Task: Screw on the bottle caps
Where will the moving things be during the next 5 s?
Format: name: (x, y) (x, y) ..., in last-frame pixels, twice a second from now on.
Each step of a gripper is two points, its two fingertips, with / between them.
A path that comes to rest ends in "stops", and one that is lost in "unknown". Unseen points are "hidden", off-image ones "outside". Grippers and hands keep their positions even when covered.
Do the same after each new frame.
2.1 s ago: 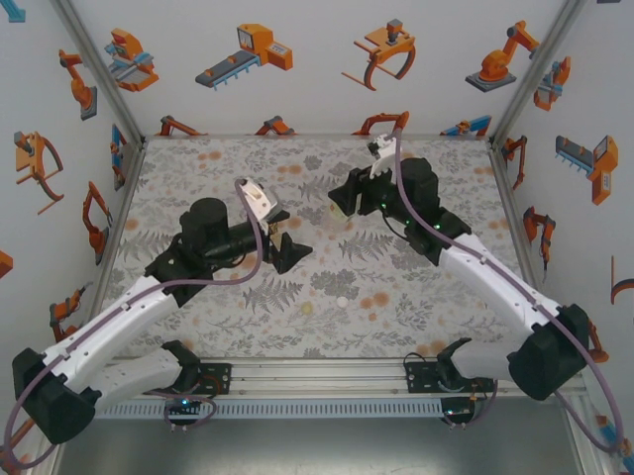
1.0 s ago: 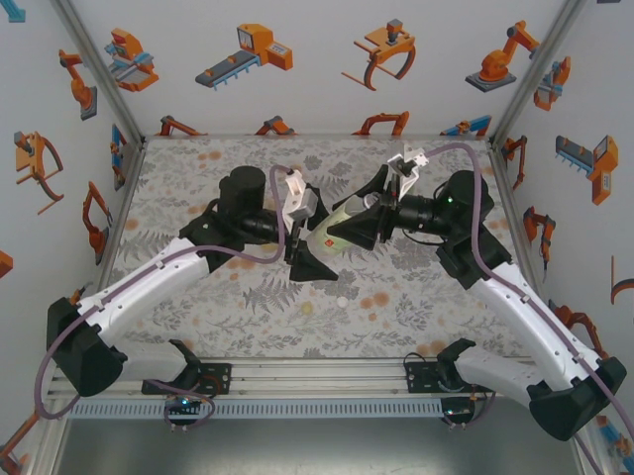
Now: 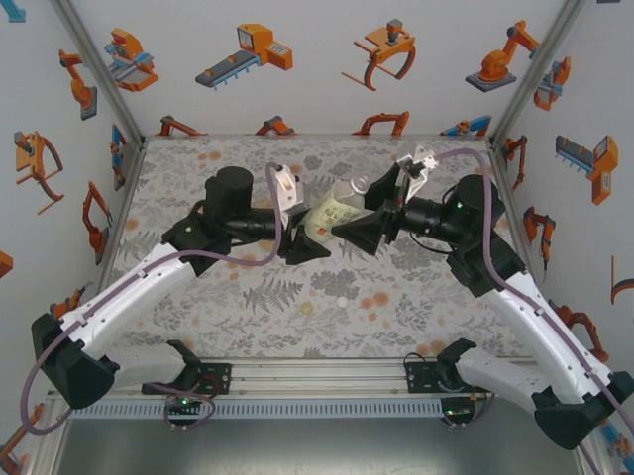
clear bottle with pale green label: (333, 211) (283, 189) (271, 187) (268, 191) stops
robot's left gripper: (331, 219)/(333, 241) (278, 192)/(289, 211) (263, 201)/(274, 219) stops
robot's right gripper: (341, 207)/(350, 184) (340, 206)/(354, 191) (327, 245)/(342, 242) (318, 275)/(332, 273) (328, 282)/(343, 280) (329, 284)/(344, 282) stops

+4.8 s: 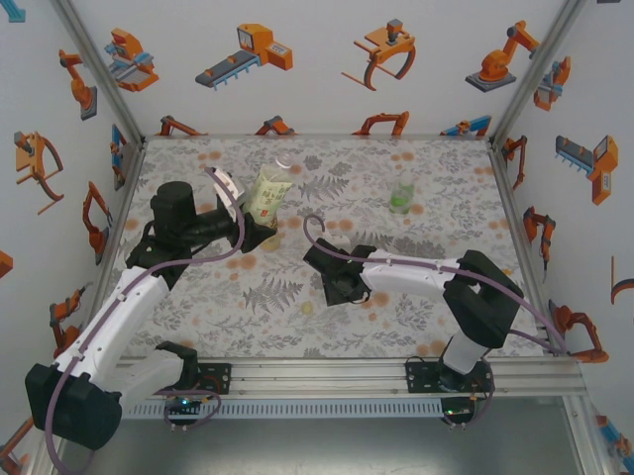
clear bottle with pale green label: (268, 195) (269, 195) (269, 195) (269, 195) (269, 195) (269, 195) (270, 195) (272, 196) (273, 196) (276, 197) (283, 203)
robot's right gripper: (331, 285)/(344, 283) (332, 286)/(346, 283) (332, 286)/(346, 283) (333, 285)/(346, 283) (334, 282)/(350, 280) (337, 287)/(351, 285) (343, 283)/(348, 284) (365, 279)/(378, 284) (355, 272)/(371, 274) (352, 278)/(366, 278) (349, 278)/(362, 277)

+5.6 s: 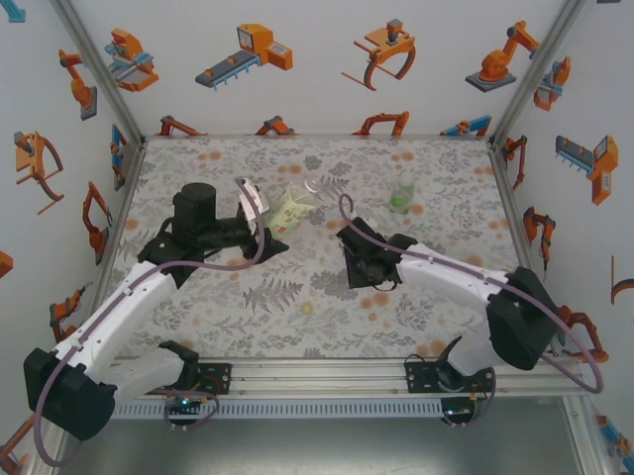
clear bottle with pale green label: (291, 211) (296, 235) (299, 258) (294, 263) (297, 268) (299, 272) (299, 267) (298, 256) (300, 250) (306, 257) (309, 265)
white bottle cap: hidden hidden (351, 257) (339, 260) (338, 266) (337, 271) (335, 265) (333, 252) (335, 246) (342, 254) (345, 263)
robot's left gripper: (284, 216)/(292, 236) (290, 232)/(294, 257) (291, 251)/(291, 276) (290, 257)/(289, 282) (292, 262)/(290, 287) (296, 270)/(292, 295) (293, 259)/(291, 283) (289, 247)/(291, 270) (297, 242)/(298, 266) (304, 252)/(302, 277) (303, 261)/(300, 286)
robot's right gripper: (350, 267)/(361, 266) (353, 232)/(363, 224) (347, 258)/(350, 242) (336, 263)/(337, 245) (331, 271)/(330, 254) (334, 285)/(331, 267) (327, 257)/(332, 243) (341, 226)/(348, 233) (337, 213)/(355, 218) (337, 243)/(348, 217) (339, 275)/(339, 250)

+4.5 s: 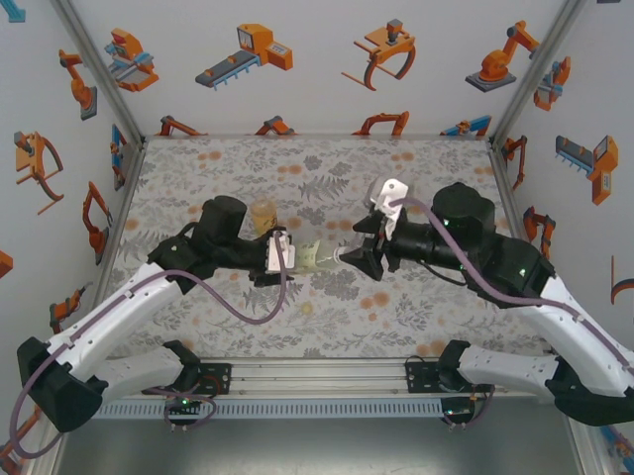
clear bottle with pale green label: (306, 257) (309, 265) (308, 266) (308, 265) (307, 253) (309, 251) (309, 260) (310, 266) (309, 264) (311, 250) (312, 245)
white bottle cap: (342, 254) (345, 263) (344, 264) (343, 263) (344, 249) (345, 247) (345, 259) (344, 264) (343, 262) (346, 247) (347, 241)
robot's right gripper: (337, 242)/(348, 217) (340, 275)/(339, 250) (337, 272)/(336, 251) (334, 263)/(336, 248) (353, 230)/(361, 233) (357, 221)/(368, 228) (344, 240)/(358, 221) (341, 275)/(342, 252) (339, 272)/(339, 256) (344, 233)/(352, 226) (359, 221)/(366, 228)

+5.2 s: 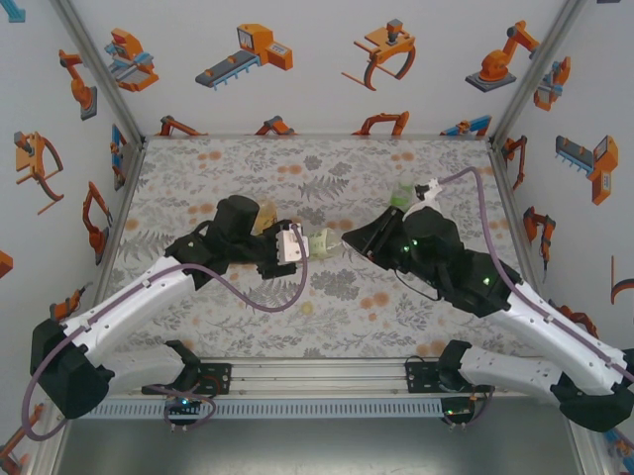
clear bottle with pale green label: (313, 245) (317, 256) (318, 269) (319, 274) (320, 271) (322, 255) (325, 245) (328, 238) (328, 245) (325, 248) (337, 229)
white bottle cap: (348, 241) (351, 253) (351, 267) (352, 271) (353, 268) (354, 253) hidden hidden hidden hidden hidden
robot's left gripper: (306, 242)/(307, 265) (311, 251)/(309, 275) (312, 268)/(307, 292) (313, 274)/(307, 297) (312, 268)/(307, 291) (311, 247)/(311, 270) (313, 241)/(314, 264) (332, 238)/(330, 262) (335, 256)/(322, 280) (335, 259)/(321, 282) (345, 231)/(343, 255)
robot's right gripper: (360, 219)/(368, 225) (360, 224)/(375, 214) (344, 273)/(347, 247) (345, 280)/(345, 262) (343, 267)/(347, 252) (364, 224)/(372, 228) (370, 212)/(378, 218) (352, 189)/(371, 172) (327, 205)/(332, 178) (321, 210)/(322, 191) (340, 160)/(351, 152)

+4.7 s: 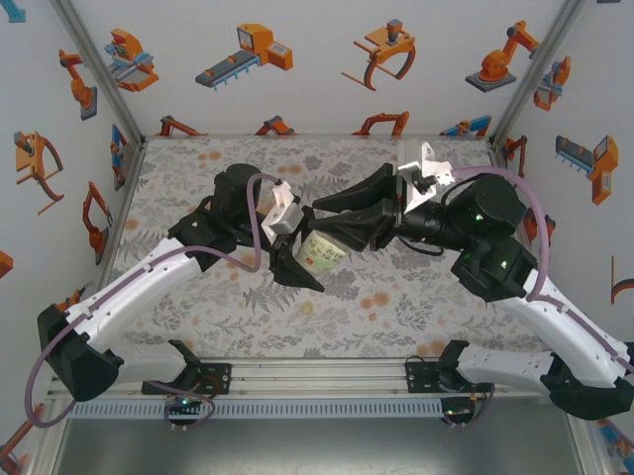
clear bottle with pale green label: (324, 249) (344, 218) (359, 197) (352, 215) (340, 253) (336, 257) (348, 230) (358, 206) (358, 197) (361, 195) (363, 193)
robot's left gripper: (337, 256)/(323, 279) (351, 220)/(357, 244) (345, 203)/(360, 222) (354, 218)/(359, 240) (356, 267)/(343, 289) (353, 274)/(336, 295) (356, 258)/(346, 280) (354, 212)/(366, 233) (348, 202)/(368, 229) (324, 191)/(347, 220) (274, 192)/(302, 210)
robot's right gripper: (322, 204)/(324, 186) (352, 145)/(365, 142) (378, 135)/(392, 141) (367, 149)/(396, 142) (356, 191)/(371, 165) (337, 201)/(341, 187) (347, 184)/(355, 174) (379, 143)/(393, 146) (379, 142)/(393, 147) (364, 142)/(377, 142) (364, 135)/(376, 134)

